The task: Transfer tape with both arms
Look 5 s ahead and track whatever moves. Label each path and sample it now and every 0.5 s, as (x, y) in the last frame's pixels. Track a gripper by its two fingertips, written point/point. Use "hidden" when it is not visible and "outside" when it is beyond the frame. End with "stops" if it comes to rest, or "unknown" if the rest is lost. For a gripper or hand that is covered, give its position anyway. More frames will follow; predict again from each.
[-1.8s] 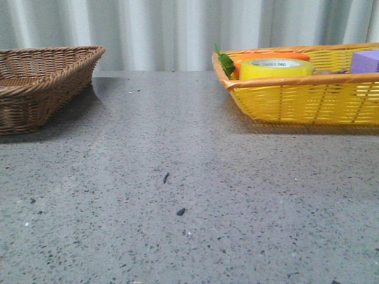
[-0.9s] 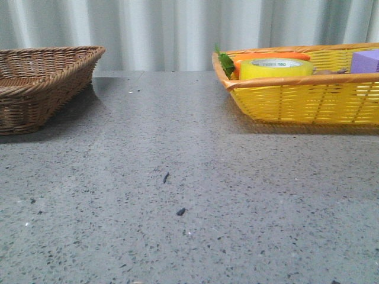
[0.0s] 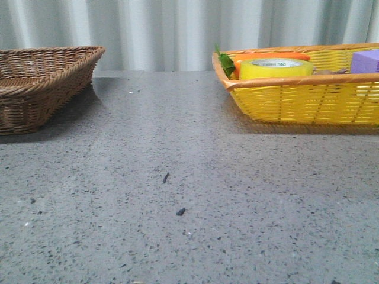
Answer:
yellow tape roll: (276, 81) (276, 81) (276, 81) (276, 81) (276, 81) (277, 81) (288, 79) hidden (157, 59) (158, 94) (161, 104)
right gripper: outside outside outside outside outside (240, 61)/(277, 63) (252, 71)/(268, 70) outside (118, 53)/(134, 52) (113, 24)/(152, 24) outside

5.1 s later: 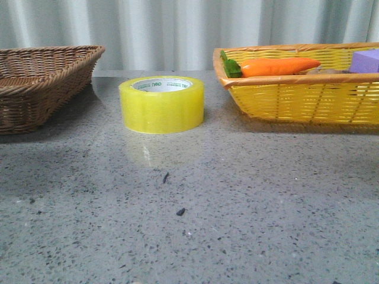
yellow tape roll: (162, 105) (162, 105) (162, 105) hidden hidden hidden (5, 35) (11, 82) stops

